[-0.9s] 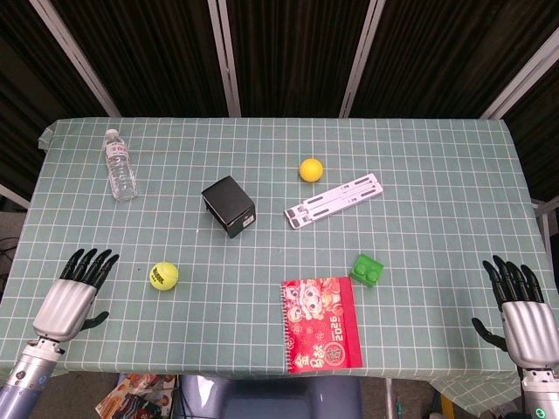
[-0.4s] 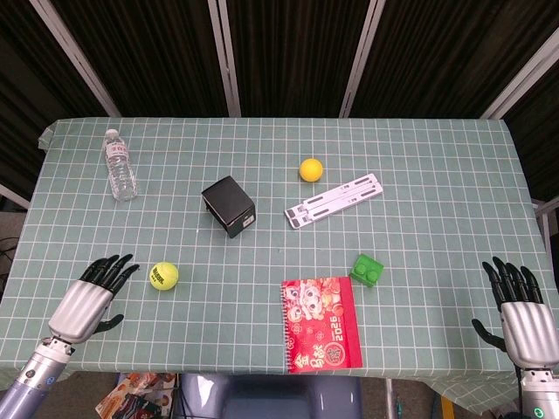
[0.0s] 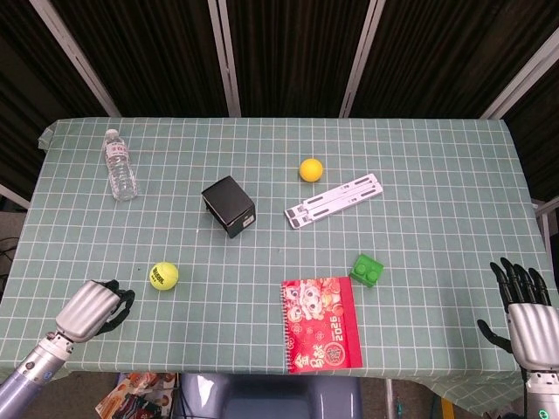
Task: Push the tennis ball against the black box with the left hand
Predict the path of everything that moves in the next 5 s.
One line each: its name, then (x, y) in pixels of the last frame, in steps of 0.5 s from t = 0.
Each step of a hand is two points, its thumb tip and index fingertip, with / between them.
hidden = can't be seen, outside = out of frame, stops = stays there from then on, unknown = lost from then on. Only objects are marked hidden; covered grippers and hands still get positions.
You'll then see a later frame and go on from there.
yellow tennis ball: (163, 276) (163, 276) (163, 276) (173, 271) (179, 262) (185, 254) (190, 244) (194, 235) (199, 226) (209, 220) (216, 216)
left hand: (128, 310)/(131, 302) (134, 316)/(139, 306) (145, 309)/(149, 300) (162, 304)/(166, 295) (168, 293)/(173, 284) (174, 284)/(178, 275) (176, 271)/(179, 263) (179, 260)/(183, 251) (183, 251)/(186, 243) (192, 245)/(197, 237) (195, 243)/(205, 229)
right hand: (479, 321)/(492, 264) (482, 321)/(495, 264) (481, 322)/(496, 264) (483, 323)/(498, 265) (486, 324)/(502, 266) (488, 325)/(506, 267) (490, 325)/(508, 267) (491, 325)/(510, 267) stops

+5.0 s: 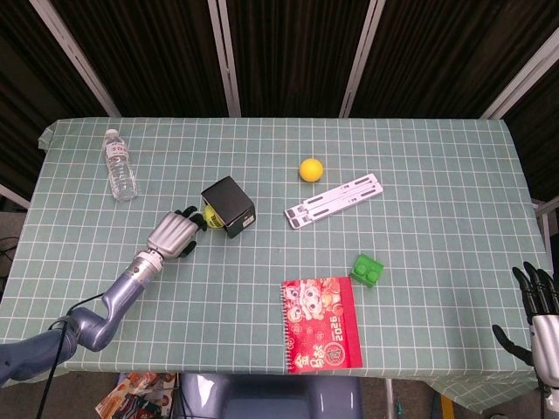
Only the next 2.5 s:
left hand: (195, 243)/(205, 229) (193, 244)/(206, 225) (197, 254)/(212, 218) (199, 263)/(214, 223) (180, 285)/(190, 235) (151, 309)/(152, 250)

